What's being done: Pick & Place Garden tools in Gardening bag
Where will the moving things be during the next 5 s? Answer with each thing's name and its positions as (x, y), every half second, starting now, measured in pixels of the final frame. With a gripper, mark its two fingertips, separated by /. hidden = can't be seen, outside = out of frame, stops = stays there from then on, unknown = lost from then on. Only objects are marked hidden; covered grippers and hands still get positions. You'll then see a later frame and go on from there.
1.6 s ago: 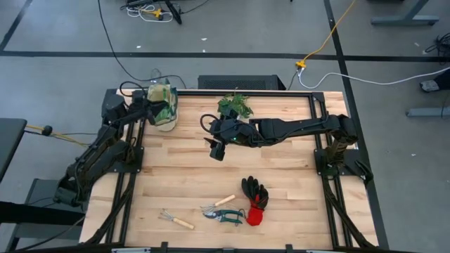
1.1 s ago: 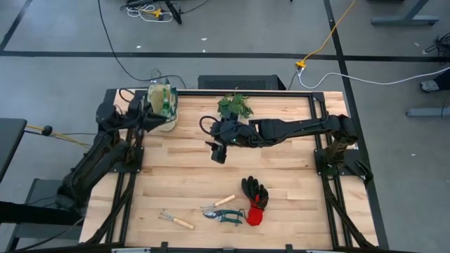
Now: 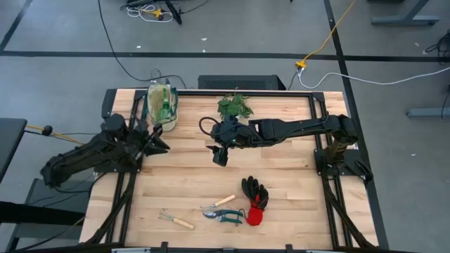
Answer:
red and black gardening gloves: (255, 200) (255, 200) (255, 200) (255, 200) (255, 200) (255, 200) (255, 200) (255, 200) (255, 199) (253, 197) (249, 193)
robot's left gripper: (170, 149)/(167, 152) (175, 161)/(173, 164) (177, 173)/(175, 177) stops
robot's right gripper: (207, 147)/(211, 134) (207, 147)/(211, 134) (209, 148)/(214, 135) (229, 167)/(235, 156) (240, 188)/(249, 178) (247, 198)/(257, 189) (249, 204)/(259, 197) (248, 205)/(257, 198) (245, 202)/(255, 195) (247, 200)/(254, 195) (246, 196)/(247, 195)

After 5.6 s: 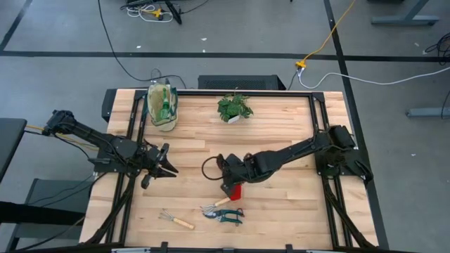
red and black gardening gloves: (231, 176) (212, 155) (195, 149) (188, 148) (183, 149) (181, 149) (180, 149) (180, 148) (181, 147) (183, 147) (184, 144)
robot's left gripper: (178, 172)/(176, 176) (178, 170)/(176, 173) (177, 158)/(175, 161) (177, 150)/(175, 154) (174, 143)/(172, 151) (173, 135)/(170, 147) (170, 128)/(168, 140) (176, 129)/(173, 140) (175, 134)/(175, 136) (176, 136)/(176, 136) (171, 131)/(171, 131)
robot's right gripper: (230, 176)/(230, 176) (213, 158)/(213, 158) (195, 153)/(195, 153) (188, 153)/(188, 153) (186, 155)/(186, 155) (186, 155)/(186, 155) (185, 155)/(185, 155) (184, 152)/(184, 152) (185, 152)/(185, 152) stops

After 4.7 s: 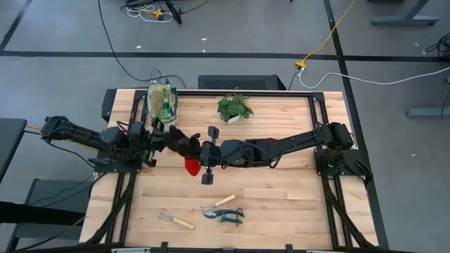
red and black gardening gloves: (184, 147) (184, 143) (171, 129) (167, 120) (162, 107) (155, 97) (156, 92) (162, 92) (161, 94) (158, 96) (161, 101)
robot's left gripper: (175, 135)/(175, 135) (168, 127)/(168, 127) (166, 119)/(166, 119) (157, 104)/(157, 104) (149, 98)/(150, 98) (144, 91)/(144, 91) (146, 88)/(146, 88) (156, 89)/(156, 89) (154, 97)/(154, 97) (155, 100)/(155, 100) (158, 105)/(159, 105)

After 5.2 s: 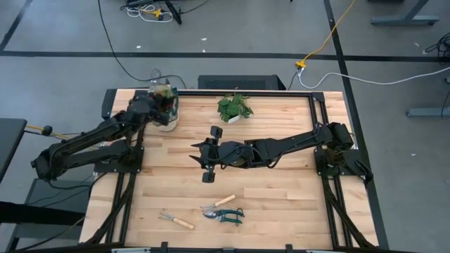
wooden-handled hand rake: (219, 204) (219, 204) (219, 204) (219, 204) (219, 204) (219, 204) (219, 204) (219, 204) (218, 200) (218, 194) (217, 187)
robot's left gripper: (160, 103)/(161, 103) (155, 96)/(158, 98) (156, 97)/(160, 100) (170, 110)/(173, 113) stops
robot's right gripper: (190, 156)/(191, 146) (190, 156)/(192, 147) (191, 156)/(193, 147) (202, 172)/(202, 163) (213, 196)/(212, 187) (220, 201)/(219, 193) (227, 200)/(226, 192) (229, 203)/(228, 195) (230, 203)/(229, 196) (230, 200)/(229, 198) (225, 190)/(225, 187)

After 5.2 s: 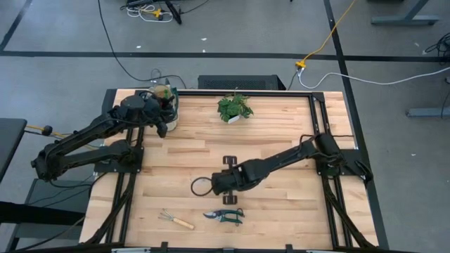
wooden-handled hand rake: (217, 185) (198, 162) (180, 145) (176, 134) (177, 125) (179, 122) (178, 123) (175, 123) stops
robot's left gripper: (172, 113)/(174, 116) (173, 112)/(175, 115) (176, 111)/(178, 114) (179, 111)/(180, 115) (181, 115)/(181, 120) (179, 117)/(178, 122) (175, 119)/(173, 125) stops
robot's right gripper: (221, 181)/(221, 179) (204, 165)/(204, 163) (189, 151)/(189, 149) (182, 138)/(183, 136) (178, 132)/(179, 130) (185, 128)/(186, 126) (183, 129)/(184, 126) (180, 129)/(180, 126) stops

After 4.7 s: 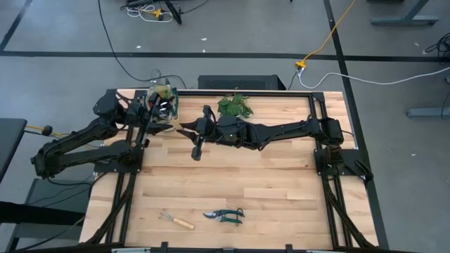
wooden-handled hand rake: (174, 122) (174, 121) (174, 119) (175, 119) (172, 111) (162, 99) (155, 94) (148, 88) (150, 87) stops
robot's left gripper: (174, 119)/(172, 125) (177, 121)/(175, 127) (180, 119)/(178, 125) (181, 120)/(180, 124) (180, 111)/(180, 115) (166, 96)/(168, 99) (158, 87)/(161, 89) (149, 84)/(152, 86) stops

